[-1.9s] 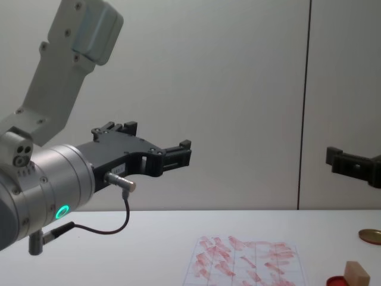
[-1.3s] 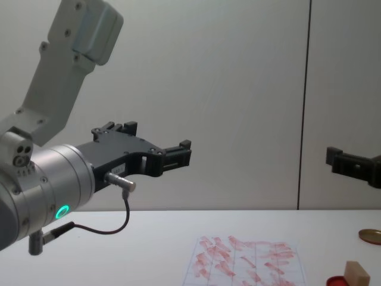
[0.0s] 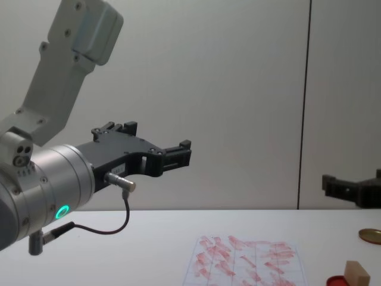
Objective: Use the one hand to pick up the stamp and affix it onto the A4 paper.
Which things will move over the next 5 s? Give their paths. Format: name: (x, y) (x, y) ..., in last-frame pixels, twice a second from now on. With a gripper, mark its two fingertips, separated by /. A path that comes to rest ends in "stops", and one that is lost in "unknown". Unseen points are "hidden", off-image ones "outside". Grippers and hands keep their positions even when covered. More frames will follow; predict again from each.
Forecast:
wooden block stamp: (357, 276) (357, 276) (357, 276) (357, 276) (357, 276) (357, 276) (353, 277) (349, 277) (345, 280) (343, 282) (337, 261)
robot's right gripper: (323, 183)/(375, 177) (334, 213)/outside (336, 237)/outside (328, 260)/(375, 262) (333, 273)/(361, 273) (346, 276)/(357, 276) (345, 271)/(356, 271) (340, 279)/(351, 279) (336, 285)/(347, 285) outside (332, 276)/(343, 276)

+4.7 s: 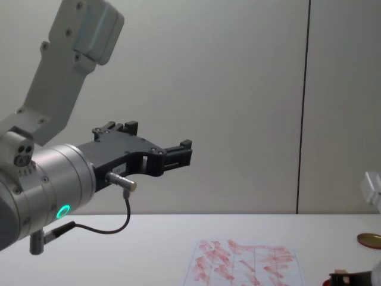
wooden block stamp: (343, 282) (334, 246) (317, 230) (292, 243) (270, 258) (261, 266) (260, 269) (260, 271) (262, 272) (262, 264) (250, 208)
red ink pad: (338, 285) (333, 285) (330, 285) (330, 285) hidden hidden hidden hidden hidden hidden (329, 285)
robot's right gripper: outside (329, 252)/(340, 252) (308, 220)/(319, 219) (279, 244)/(289, 243) (256, 261)/(266, 259) (250, 266)/(260, 264) (250, 271)/(260, 270) (253, 275)/(263, 273) (255, 277)/(264, 275) (253, 262)/(262, 261) (240, 203)/(250, 202)

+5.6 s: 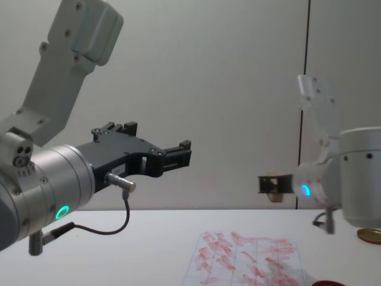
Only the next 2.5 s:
wooden block stamp: (274, 187) (310, 219) (328, 257) (330, 277) stops
robot's right gripper: (268, 186)/(278, 186) (305, 220)/(315, 219) (321, 262)/(332, 261) (315, 281)/(335, 279) (304, 266)/(345, 261) (311, 221)/(360, 216)

